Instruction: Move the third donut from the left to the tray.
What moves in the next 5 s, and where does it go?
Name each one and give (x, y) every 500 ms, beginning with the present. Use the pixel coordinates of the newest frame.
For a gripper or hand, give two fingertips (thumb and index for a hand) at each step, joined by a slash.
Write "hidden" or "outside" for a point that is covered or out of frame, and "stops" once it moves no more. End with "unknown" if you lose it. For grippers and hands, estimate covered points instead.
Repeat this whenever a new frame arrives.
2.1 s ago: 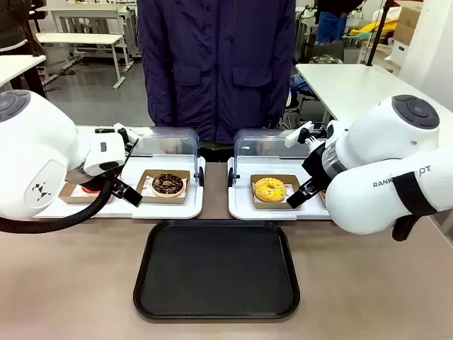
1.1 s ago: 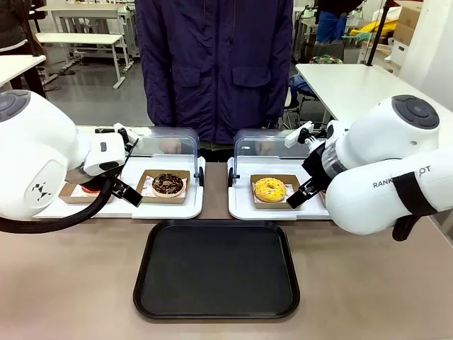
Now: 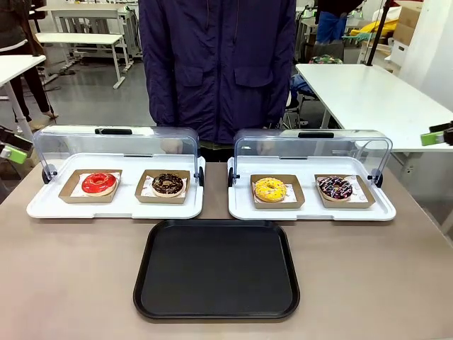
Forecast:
hand on the right: (259, 149)/(263, 155) (259, 149)/(263, 155) (260, 149)/(264, 155) (260, 149)/(264, 155) (260, 149)/(264, 155) (260, 149)/(264, 155) (263, 146)/(266, 152) (274, 128)/(275, 137) (288, 99)/(286, 114) (276, 106)/(276, 125) (267, 115)/(269, 135)
robot's left gripper: (24, 159)/(30, 147) (11, 162)/(22, 147) outside/(11, 139) stops
robot's right gripper: (430, 131)/(422, 138) (448, 127)/(448, 136) outside stops

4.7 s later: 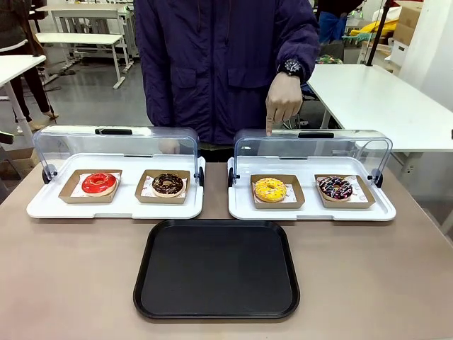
hand on the left: (177, 149)/(171, 154) (169, 149)/(163, 154) (161, 149)/(155, 155) (167, 149)/(161, 155) (173, 149)/(168, 154) (177, 149)/(171, 154) stops
robot's right gripper: outside outside outside outside (399, 116)/(398, 126) (354, 150)/(354, 168) (345, 164)/(345, 184) (327, 167)/(328, 188) (297, 182)/(299, 203) (293, 186)/(295, 207) (297, 188)/(299, 209)

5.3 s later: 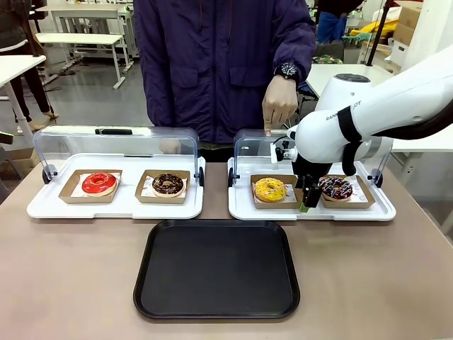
yellow donut in paper box: (276, 191) (276, 191) (276, 191) (275, 191) (275, 187) (275, 186) (273, 183) (269, 178) (268, 183) (263, 191) (254, 198)
hand on the right: (265, 116)/(268, 135) (265, 116)/(268, 135) (265, 116)/(268, 135) (265, 116)/(268, 135) (265, 116)/(268, 135) (265, 116)/(268, 135) (266, 116)/(268, 135) (266, 112)/(267, 129) (262, 110)/(261, 120) (258, 141)/(262, 149) (257, 148)/(261, 154)
robot's right gripper: (298, 189)/(301, 210) (297, 187)/(299, 208) (295, 191)/(297, 207) (293, 198)/(294, 204) (293, 203)/(294, 205) (293, 204)/(294, 204) (292, 199)/(292, 199) (290, 194)/(290, 195) (290, 202)/(290, 203) (283, 215)/(283, 215) (283, 217)/(283, 218)

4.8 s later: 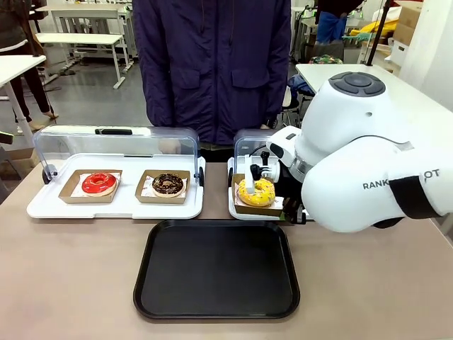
yellow donut in paper box: (260, 195) (245, 202) (222, 222) (220, 241) (217, 255) (216, 260) stops
robot's right gripper: (283, 217)/(283, 217) (265, 226)/(265, 227) (247, 250)/(247, 251) (246, 270)/(246, 271) (241, 282)/(241, 283) (242, 287)/(242, 288) (242, 282)/(242, 294) (241, 277)/(241, 295) (238, 248)/(237, 285) (245, 241)/(246, 283) (244, 242)/(245, 284)

